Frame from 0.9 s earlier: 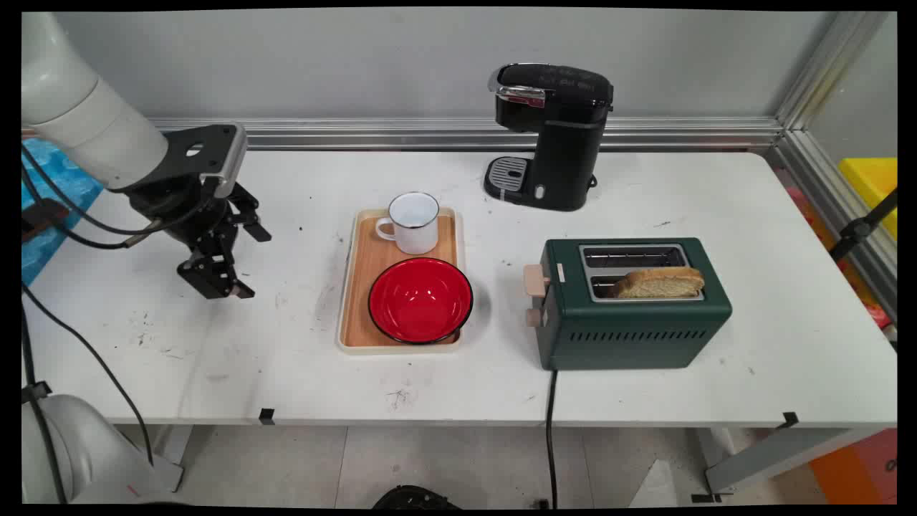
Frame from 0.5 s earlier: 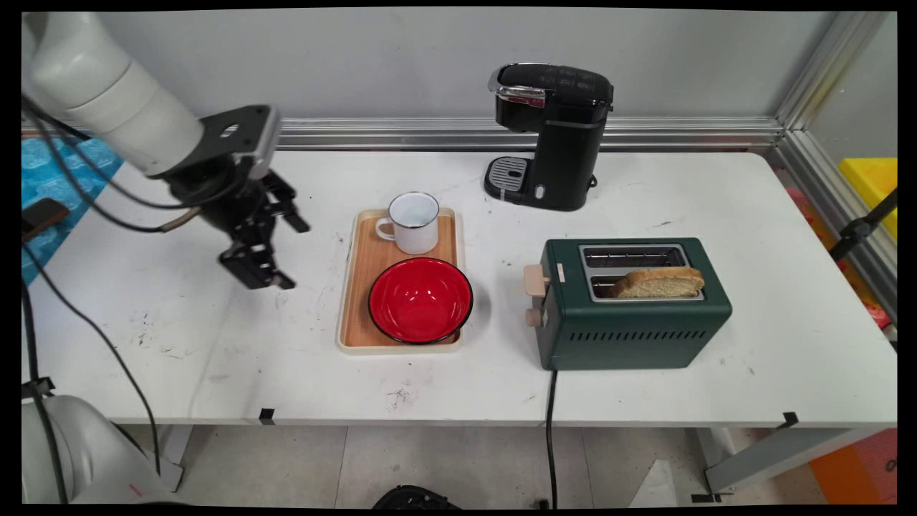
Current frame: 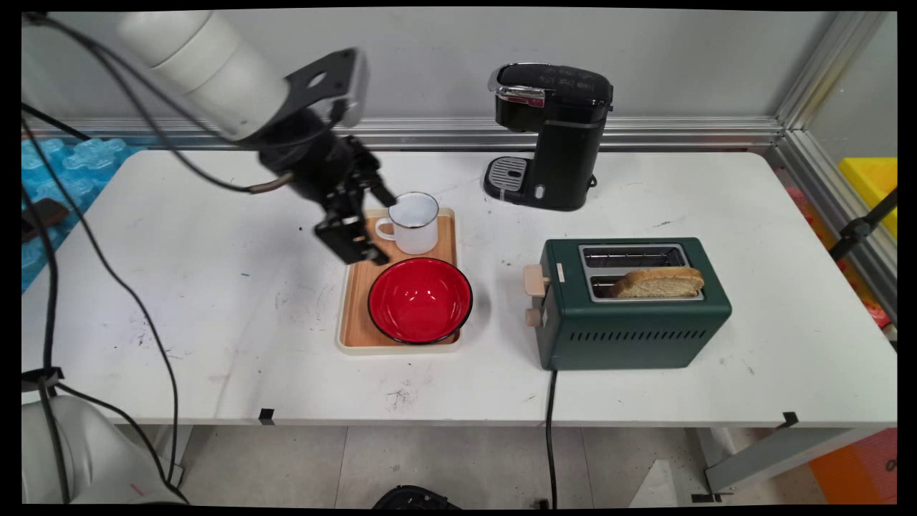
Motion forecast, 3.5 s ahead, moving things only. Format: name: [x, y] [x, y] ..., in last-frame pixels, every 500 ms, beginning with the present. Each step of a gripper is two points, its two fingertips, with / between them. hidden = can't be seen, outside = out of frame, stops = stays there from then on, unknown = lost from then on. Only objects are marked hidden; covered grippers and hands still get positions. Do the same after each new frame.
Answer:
beige toaster lever: [534, 280] [534, 280] [534, 280] [534, 280] [534, 280] [533, 292] [533, 301] [532, 304]
black robot gripper: [385, 261]/[394, 202] [450, 247]/[455, 220] [496, 246]/[499, 238] [515, 263]/[517, 256] [533, 279]/[534, 272] [538, 287]/[540, 280] [539, 297]/[540, 290] [535, 299]/[536, 292]

